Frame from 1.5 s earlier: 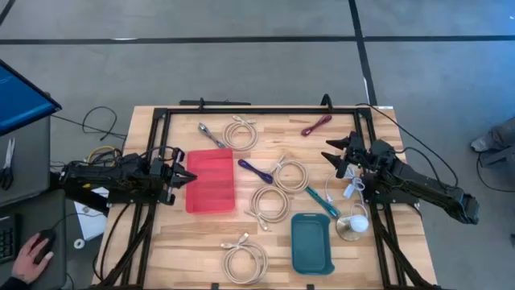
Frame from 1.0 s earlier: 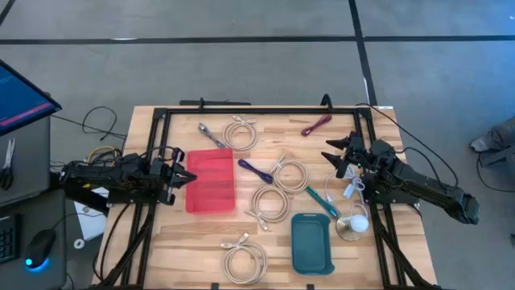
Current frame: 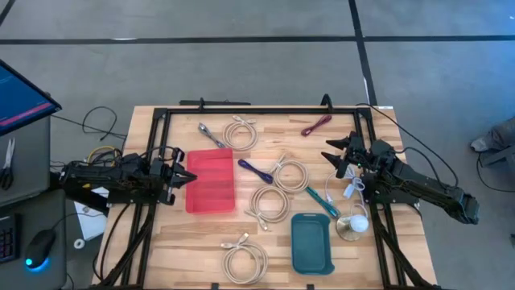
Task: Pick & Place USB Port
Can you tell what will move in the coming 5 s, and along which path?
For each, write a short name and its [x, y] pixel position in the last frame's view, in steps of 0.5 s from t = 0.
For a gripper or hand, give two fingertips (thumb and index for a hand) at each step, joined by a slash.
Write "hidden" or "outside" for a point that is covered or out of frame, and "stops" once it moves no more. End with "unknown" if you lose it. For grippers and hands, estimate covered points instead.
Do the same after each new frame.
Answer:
robot's left gripper: [197, 177]/[197, 179] [198, 170]/[198, 172] [197, 169]/[197, 171] [193, 166]/[193, 168] [190, 159]/[189, 160] [195, 161]/[195, 163] [191, 157]/[191, 158] [202, 148]/[202, 149] [199, 129]/[200, 130] [194, 123]/[195, 125] [196, 123]/[198, 127]
robot's right gripper: [321, 152]/[325, 142] [321, 152]/[325, 142] [321, 152]/[325, 142] [324, 144]/[328, 134] [337, 132]/[340, 122] [340, 125]/[345, 117] [340, 123]/[344, 116] [341, 126]/[348, 119] [336, 130]/[343, 123] [333, 137]/[340, 127] [332, 140]/[338, 129]

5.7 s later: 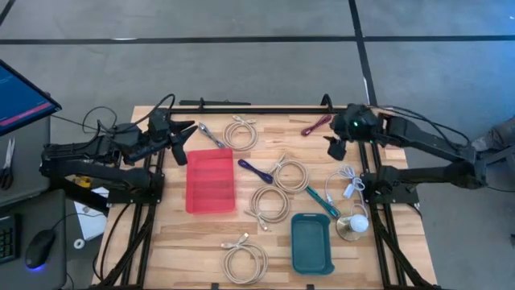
hand on the right: outside outside outside outside [339, 288]/[347, 279] [333, 287]/[341, 276] [336, 288]/[344, 280] [338, 288]/[346, 285] [336, 288]/[343, 280] [348, 288]/[356, 278] [353, 288]/[360, 282]
robot's right gripper: [324, 136]/[329, 124] [324, 118]/[328, 109] [325, 126]/[326, 115] [324, 127]/[323, 118] [312, 130]/[311, 120] [307, 130]/[307, 121] [309, 128]/[309, 126] [312, 130]/[312, 130] [304, 120]/[304, 120] [320, 125]/[319, 120] [313, 131]/[313, 123]

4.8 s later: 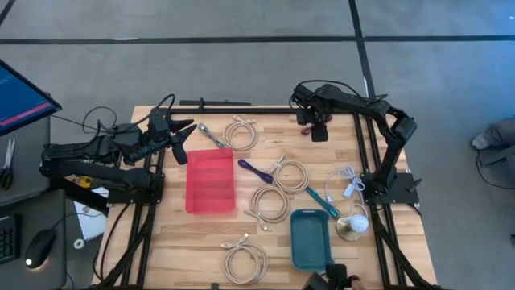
hand on the right: [346, 288]/[354, 280] [363, 288]/[369, 284] outside outside outside [343, 284]/[351, 272] [338, 277]/[347, 265] [341, 277]/[350, 265] [349, 270]/[357, 258] [347, 269]/[354, 258] [348, 271]/[356, 262]
robot's right gripper: [317, 129]/[317, 122] [317, 122]/[318, 117] [323, 129]/[324, 124] [327, 123]/[327, 120] [319, 124]/[318, 115] [319, 133]/[317, 124] [314, 126]/[313, 116] [315, 127]/[315, 117] [320, 122]/[320, 113] [318, 126]/[318, 117] [319, 123]/[319, 120]

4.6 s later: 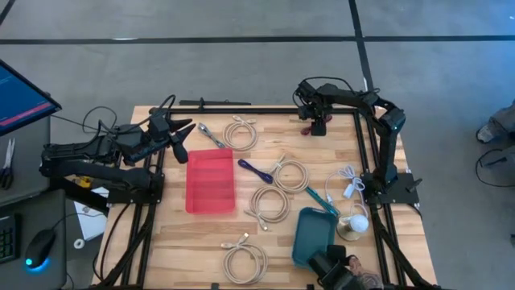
maroon bundled cable: [316, 125] [316, 125] [316, 125] [316, 125] [316, 125] [316, 124] [315, 120] [316, 107] [319, 96] [309, 100] [290, 114]
hand on the right: [346, 269]/[353, 258] [349, 272]/[357, 263] [351, 274]/[361, 267] [354, 274]/[364, 267] [355, 272]/[366, 264] [353, 268]/[363, 259] [352, 269]/[363, 261] [358, 272]/[369, 266] outside outside outside
robot's left gripper: [193, 120]/[196, 124] [193, 120]/[196, 124] [193, 120]/[196, 124] [193, 120]/[196, 124] [193, 120]/[196, 124] [193, 120]/[196, 124] [193, 120]/[196, 124] [193, 120]/[196, 124] [193, 120]/[196, 124] [193, 120]/[196, 124] [213, 127]/[215, 131]
robot's right gripper: [317, 125]/[317, 116] [319, 122]/[319, 121] [323, 121]/[323, 121] [326, 123]/[326, 123] [323, 119]/[323, 119] [323, 122]/[324, 115] [324, 124]/[324, 121] [326, 115]/[326, 114] [331, 103]/[331, 103] [322, 111]/[322, 111] [297, 123]/[297, 123]

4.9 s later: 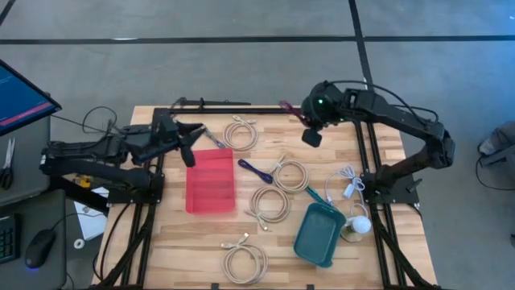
maroon bundled cable: [294, 111] [277, 127] [260, 143] [248, 153] [245, 152] [241, 152] [239, 150] [236, 150] [219, 147] [213, 160] [211, 177]
robot's left gripper: [206, 125]/[208, 129] [231, 130]/[233, 135] [232, 134]/[234, 142] [234, 143]/[235, 153] [235, 143]/[235, 153] [235, 143]/[235, 152] [235, 147]/[235, 148] [232, 145]/[232, 146] [212, 138]/[212, 139] [210, 154]/[211, 154] [208, 169]/[208, 169]
robot's right gripper: [302, 120]/[302, 120] [285, 136]/[285, 136] [264, 151]/[264, 151] [250, 151]/[250, 151] [246, 159]/[246, 159] [244, 157]/[244, 157] [244, 157]/[244, 157] [246, 158]/[247, 154] [266, 143]/[267, 139] [299, 120]/[300, 117] [306, 115]/[308, 112]

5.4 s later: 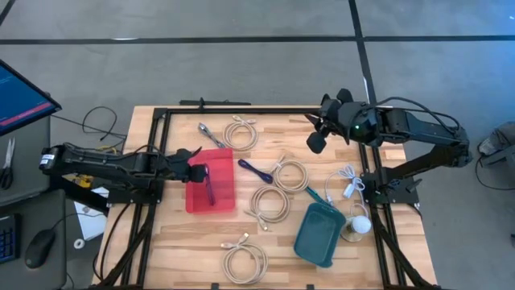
robot's left gripper: [206, 174]/[206, 174] [205, 174]/[207, 174] [221, 160]/[221, 161] [218, 150]/[218, 151] stops
robot's right gripper: [306, 114]/[308, 111] [305, 115]/[307, 112] [312, 119]/[314, 115] [315, 130]/[316, 127] [313, 137]/[315, 135] [303, 150]/[305, 147] [300, 159]/[306, 149] [303, 168]/[308, 159] [298, 169]/[302, 162] [297, 169]/[302, 163] [301, 174]/[302, 172]

